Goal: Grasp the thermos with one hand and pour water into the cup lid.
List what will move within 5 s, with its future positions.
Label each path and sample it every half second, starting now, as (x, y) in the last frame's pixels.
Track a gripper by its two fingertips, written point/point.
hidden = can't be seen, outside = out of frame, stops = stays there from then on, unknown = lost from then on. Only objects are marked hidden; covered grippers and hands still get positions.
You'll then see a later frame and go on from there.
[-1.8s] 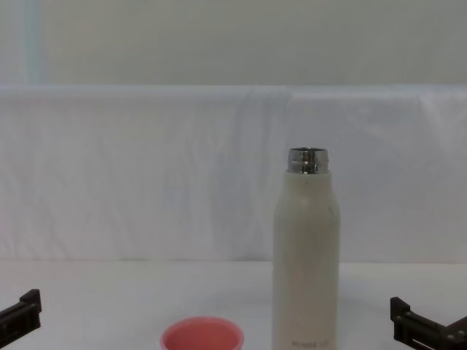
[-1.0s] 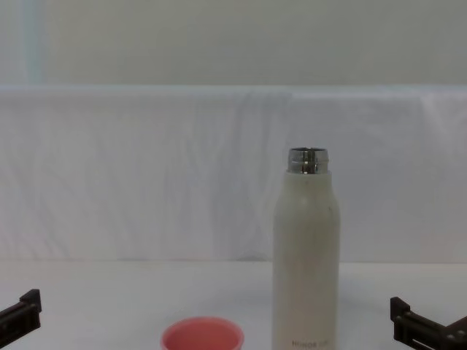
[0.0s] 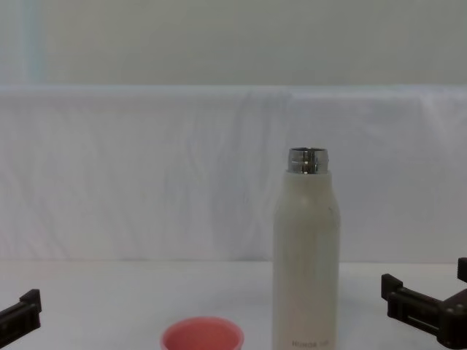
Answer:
robot's right gripper: (384, 274)/(457, 262) (361, 276)/(428, 264) (342, 270)/(402, 261) (316, 263)/(374, 253) (303, 264)/(360, 255) (291, 259)/(347, 249) (287, 257)/(343, 248) (282, 250)/(338, 242) (277, 250)/(333, 241) (276, 250)/(331, 241) (273, 247)/(327, 239)

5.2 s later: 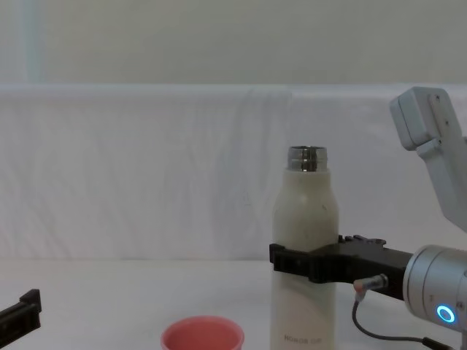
white thermos bottle: (305, 257) (304, 257) (304, 257) (304, 257) (315, 252) (331, 246) (346, 253) (347, 264) (339, 279) (333, 288) (329, 291)
robot's right gripper: (271, 247)/(325, 239) (267, 245)/(321, 237) (268, 245)/(319, 237) (268, 245)/(319, 237) (276, 241)/(329, 233) (291, 229)/(345, 212) (303, 259)/(352, 220) (300, 276)/(343, 223) (306, 295)/(338, 231) (300, 309)/(324, 240) (299, 315)/(317, 244)

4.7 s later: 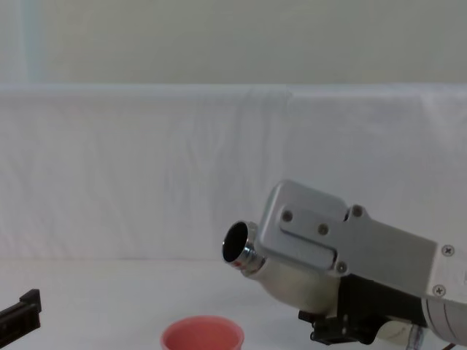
white thermos bottle: (331, 290) (327, 292) (324, 293) (323, 293) (323, 292) (323, 290) (319, 289) (311, 289) (312, 287) (314, 283) (317, 281)
robot's right gripper: (299, 310)/(321, 241) (299, 317)/(316, 245) (300, 324)/(311, 250) (301, 327)/(309, 252) (304, 325)/(310, 250) (309, 325)/(312, 249) (306, 324)/(309, 249) (299, 326)/(299, 251) (302, 321)/(301, 246) (304, 318)/(301, 244) (307, 315)/(303, 241)

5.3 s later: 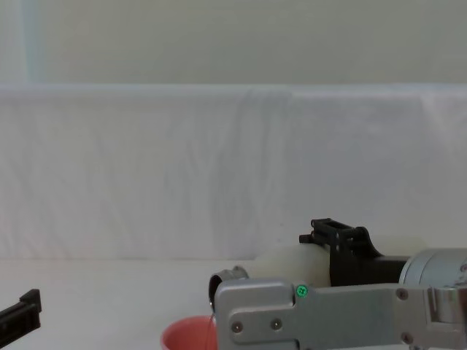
white thermos bottle: (317, 280) (317, 278) (316, 276) (313, 276) (311, 277) (315, 274) (325, 263) (346, 243) (347, 231) (333, 226) (319, 222)
robot's right gripper: (308, 314)/(303, 240) (308, 311)/(303, 238) (307, 309)/(302, 236) (304, 310)/(299, 237) (304, 312)/(297, 238) (302, 311)/(299, 238) (305, 297)/(314, 224) (316, 264)/(348, 200) (323, 233)/(373, 193) (311, 213)/(364, 195) (283, 208)/(335, 202)

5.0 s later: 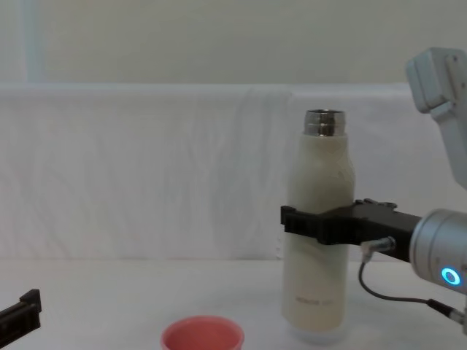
white thermos bottle: (319, 222) (292, 231) (287, 241) (287, 247) (285, 250) (283, 252) (282, 254) stops
robot's right gripper: (283, 208)/(335, 202) (257, 217)/(308, 211) (253, 225)/(304, 220) (252, 232)/(302, 226) (252, 235)/(302, 229) (248, 238)/(299, 232) (246, 241)/(296, 234) (245, 242)/(298, 236) (245, 242)/(298, 236) (245, 241)/(297, 234) (251, 243)/(304, 234)

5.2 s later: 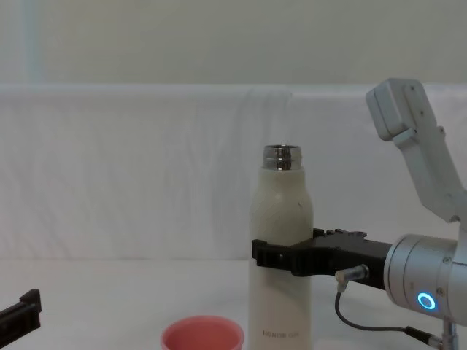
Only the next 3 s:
robot's right gripper: (254, 243)/(307, 234) (265, 244)/(320, 234) (271, 256)/(329, 245) (251, 288)/(309, 273) (239, 292)/(297, 278) stops

